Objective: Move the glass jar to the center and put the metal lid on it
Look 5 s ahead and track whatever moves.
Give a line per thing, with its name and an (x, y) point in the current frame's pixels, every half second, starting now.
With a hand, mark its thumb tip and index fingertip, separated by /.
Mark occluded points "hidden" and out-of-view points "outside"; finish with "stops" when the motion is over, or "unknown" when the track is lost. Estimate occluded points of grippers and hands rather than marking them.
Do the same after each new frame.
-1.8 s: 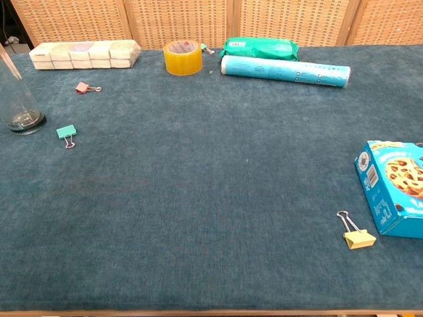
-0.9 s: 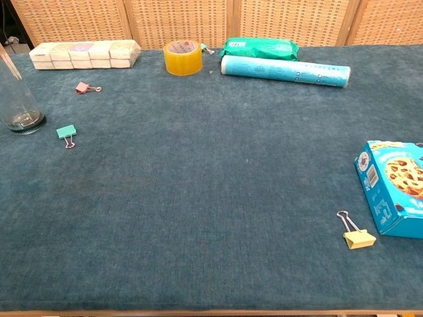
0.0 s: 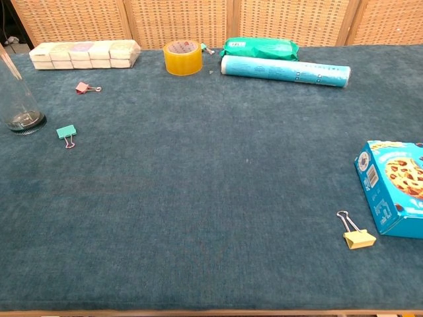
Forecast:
clear glass jar: (6, 88) (6, 88) (7, 87) (8, 85) (14, 76) (55, 59) (131, 64) (174, 88) (183, 101) (190, 108) (194, 109)
left robot hand: outside outside outside (2, 84)/(4, 57) (8, 76)/(9, 50) (52, 64)/(56, 35) (128, 71)/(138, 43) (170, 96)/(183, 69) (179, 110)/(193, 82) (178, 115)/(190, 71) (145, 101)/(159, 45)

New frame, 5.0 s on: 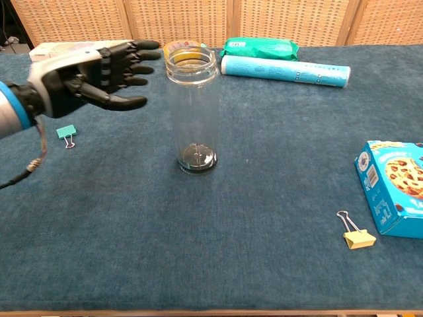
left robot hand: (145, 101)/(159, 45) (8, 70)/(0, 23) outside outside outside outside outside outside outside outside outside
right robot hand: outside outside outside outside (422, 106)/(418, 93) (422, 110)/(418, 99) (422, 114)/(420, 105) (422, 116)/(422, 108) (422, 117)/(422, 111) outside outside

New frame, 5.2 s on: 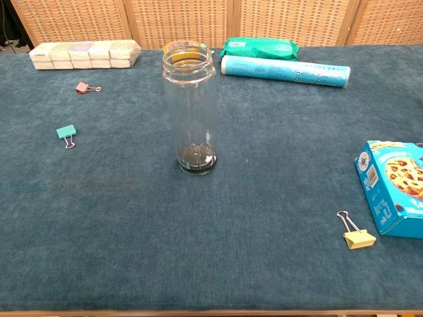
round metal strainer lid: hidden hidden hidden hidden hidden (369, 0) (291, 5) (218, 18) (163, 34) (177, 42) (184, 48)
right robot hand: outside outside outside outside outside outside outside (221, 3)/(219, 2) (162, 14)/(160, 11) (175, 24)/(174, 20) (181, 31)/(180, 27)

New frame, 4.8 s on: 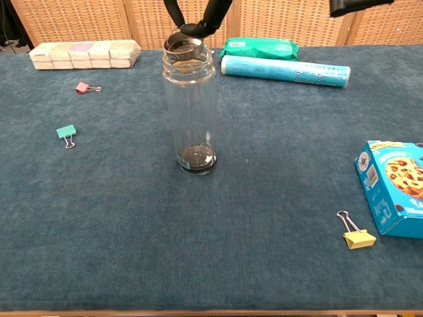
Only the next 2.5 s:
round metal strainer lid: (184, 46) (184, 50) (184, 54) (186, 59) (189, 67) (189, 68)
right robot hand: (182, 28)/(181, 25) (181, 35)/(179, 31) (179, 39)/(178, 35) (179, 42)/(175, 40) (182, 31)/(175, 35) (250, 25)/(241, 7)

